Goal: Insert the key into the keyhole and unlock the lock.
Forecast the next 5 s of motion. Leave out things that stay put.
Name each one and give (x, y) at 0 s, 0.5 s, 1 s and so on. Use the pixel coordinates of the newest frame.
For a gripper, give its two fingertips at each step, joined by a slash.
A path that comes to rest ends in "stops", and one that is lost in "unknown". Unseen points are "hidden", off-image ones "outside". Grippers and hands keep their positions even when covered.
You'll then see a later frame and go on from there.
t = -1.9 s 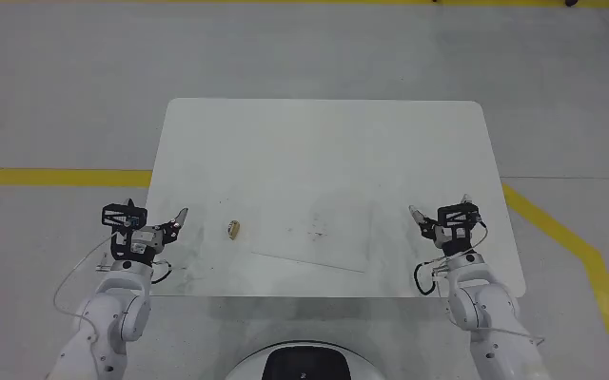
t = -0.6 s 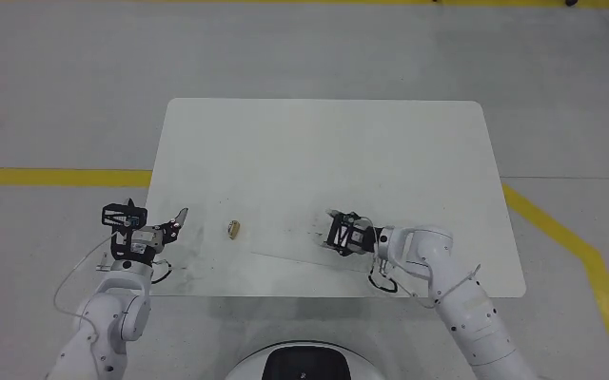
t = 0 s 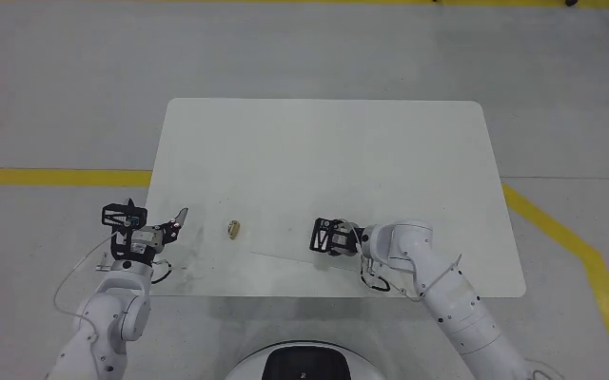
small silver key: hidden (326, 220) (346, 212) (347, 212) (327, 199) (326, 196) (319, 202) (321, 203) (320, 204) (317, 203) (315, 202)
robot's left gripper: (125, 202)/(189, 211) (125, 202)/(189, 211) (125, 202)/(189, 211) (130, 201)/(192, 211) (202, 223)/(221, 263) (254, 210)/(254, 236) (290, 206)/(301, 222) (303, 202)/(312, 212) (312, 203)/(318, 209) (312, 203)/(313, 203) (305, 196)/(306, 196)
robot's right gripper: (314, 237)/(315, 233) (320, 226)/(320, 225) (342, 211)/(342, 211) (344, 211)/(344, 210) (327, 197)/(327, 196) (328, 188)/(328, 188) (320, 196)/(320, 196) (320, 198)/(320, 197) (319, 200)/(319, 200) stops

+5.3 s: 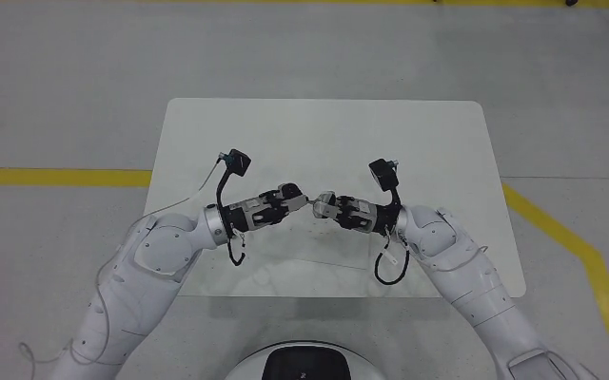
brass padlock: hidden (233, 229) (233, 229) (233, 229) (233, 229) (234, 229) (238, 226) (238, 212) (244, 206) (262, 220) (263, 217)
small silver key: (314, 201) (318, 196) (323, 191) (324, 191) (324, 191) (324, 191) (324, 191) (324, 191) (323, 181) (311, 172) (288, 191)
robot's left gripper: (300, 192)/(308, 198) (267, 183)/(285, 204) (185, 201)/(226, 241) (204, 216)/(243, 246) (219, 218)/(242, 234) (223, 220)/(239, 230) (230, 222)/(231, 222) (232, 196)/(232, 196) (232, 189)/(232, 189) (267, 216)/(267, 215) (266, 210)/(266, 210)
robot's right gripper: (314, 206)/(314, 205) (321, 199)/(321, 199) (327, 195)/(327, 195) (327, 195)/(327, 195) (327, 195)/(327, 195) (327, 195)/(327, 195) (327, 195)/(327, 195) (327, 195)/(327, 195) (328, 194)/(328, 194) (311, 173)/(311, 173) (286, 198)/(286, 198)

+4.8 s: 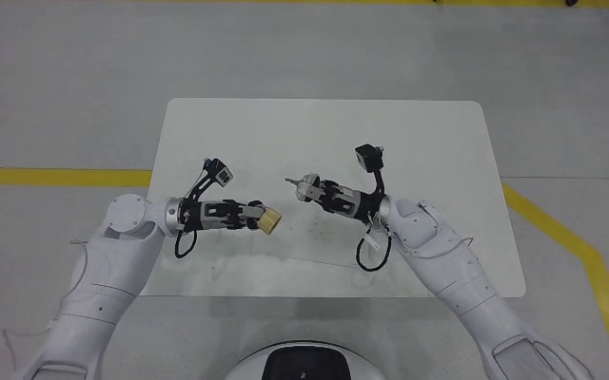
brass padlock: (265, 218) (262, 214) (264, 216) (265, 219) (260, 216) (260, 209) (265, 199) (267, 196) (289, 207) (297, 211) (297, 212)
small silver key: (294, 181) (279, 206) (284, 196) (281, 195) (296, 184) (307, 182) (322, 180) (330, 177) (349, 190) (323, 216) (310, 227)
robot's left gripper: (267, 212)/(266, 211) (264, 208)/(264, 208) (266, 206)/(266, 206) (270, 212)/(270, 212) (265, 207)/(265, 206) (264, 199)/(264, 199) (280, 192)/(279, 191) (281, 192)/(281, 191) (304, 206)/(304, 205) stops
robot's right gripper: (298, 186)/(298, 185) (279, 211)/(279, 210) (281, 213)/(281, 213) (282, 202)/(282, 202) (283, 209)/(283, 209) (297, 196)/(297, 196) (318, 189)/(318, 189) (327, 190)/(327, 190) (360, 192)/(360, 193) (319, 223)/(319, 223) (307, 238)/(307, 238)

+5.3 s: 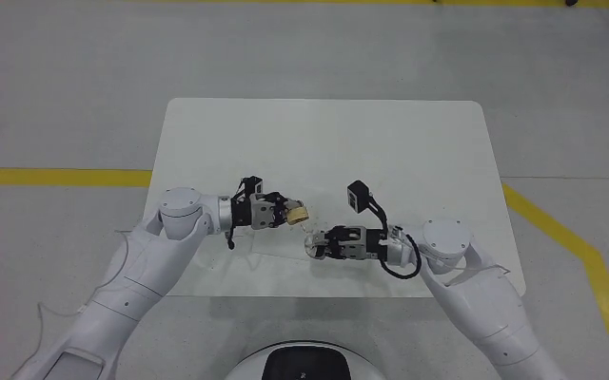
small silver key: (306, 232) (304, 229) (304, 230) (304, 229) (303, 225) (303, 221) (304, 219) stops
robot's right gripper: (304, 240)/(304, 240) (303, 236)/(303, 236) (301, 231)/(301, 232) (303, 234)/(303, 234) (299, 229)/(299, 230) (302, 221)/(302, 221) (302, 219)/(302, 219) (304, 215)/(304, 215) stops

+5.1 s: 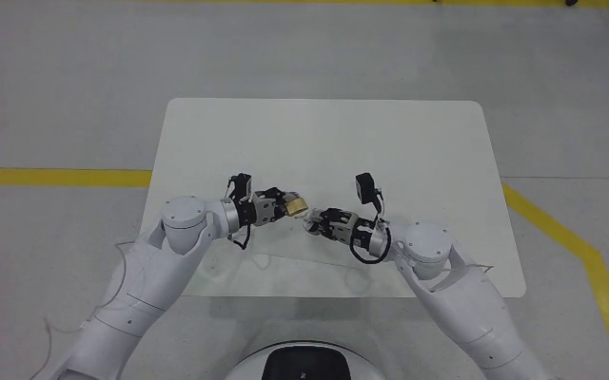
brass padlock: (295, 204) (289, 193) (283, 182) (290, 175) (296, 173) (300, 177) (301, 177) (301, 177) (303, 179) (305, 181) (304, 188)
small silver key: (305, 217) (320, 199) (334, 181) (330, 187) (323, 192) (315, 194) (314, 193) (313, 193) (311, 193) (314, 194) (307, 197)
robot's left gripper: (300, 197)/(300, 197) (291, 181)/(291, 181) (289, 172)/(289, 172) (291, 153)/(291, 153) (300, 162)/(300, 161) (304, 165)/(304, 165) (304, 165)/(304, 164) (304, 165)/(304, 165) (306, 167)/(306, 166) (309, 169)/(309, 169) (311, 180)/(310, 179)
robot's right gripper: (304, 213)/(305, 213) (331, 185)/(331, 186) (337, 178)/(336, 179) (342, 179)/(342, 180) (329, 189)/(329, 189) (317, 192)/(317, 192) (318, 189)/(318, 189) (316, 190)/(316, 190) (313, 191)/(313, 191) (310, 190)/(316, 193) (328, 193)/(331, 196)

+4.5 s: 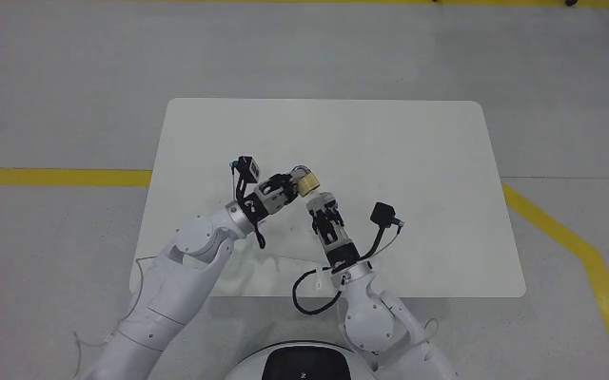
brass padlock: (305, 181) (304, 188) (307, 192) (310, 195) (308, 194) (306, 192) (303, 189) (301, 183) (300, 183) (298, 181) (294, 179)
robot's left gripper: (309, 169)/(309, 169) (311, 180)/(310, 179) (320, 189)/(320, 189) (321, 191)/(321, 190) (319, 189)/(319, 188) (311, 182)/(311, 182) (309, 180)/(309, 179) (305, 174)/(305, 174) (305, 174)/(305, 174) (301, 169)/(301, 169) (295, 164)/(295, 163)
robot's right gripper: (310, 190)/(316, 193) (328, 193)/(331, 196) (316, 215)/(316, 215) (312, 203)/(312, 203) (318, 199)/(318, 199) (342, 194)/(370, 195) (334, 191)/(355, 200) (317, 193)/(321, 198) (306, 190)/(310, 195) (305, 186)/(305, 186) (307, 179)/(307, 179)

